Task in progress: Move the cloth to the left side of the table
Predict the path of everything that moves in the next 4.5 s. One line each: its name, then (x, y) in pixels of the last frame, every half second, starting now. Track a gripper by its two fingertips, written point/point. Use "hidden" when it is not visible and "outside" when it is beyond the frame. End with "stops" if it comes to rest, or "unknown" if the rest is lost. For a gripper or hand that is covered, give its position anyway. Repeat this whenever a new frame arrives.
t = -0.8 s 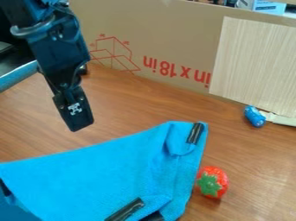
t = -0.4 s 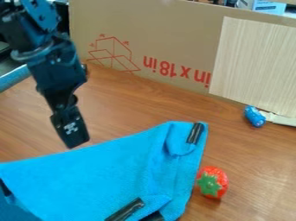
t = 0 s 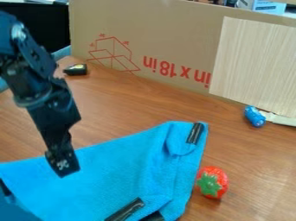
blue cloth: (115, 179) (118, 173) (120, 166) (123, 159) (132, 133) (133, 126) (124, 148) (116, 173) (124, 143) (129, 120)
robot gripper: (69, 173)/(61, 155) (88, 170)/(77, 150) (107, 166)/(93, 145) (126, 162)/(109, 141) (139, 135)/(119, 118) (139, 128)/(119, 112) (129, 152)/(109, 133) (120, 181)/(102, 157) (131, 147)/(111, 130) (137, 123)/(116, 110)

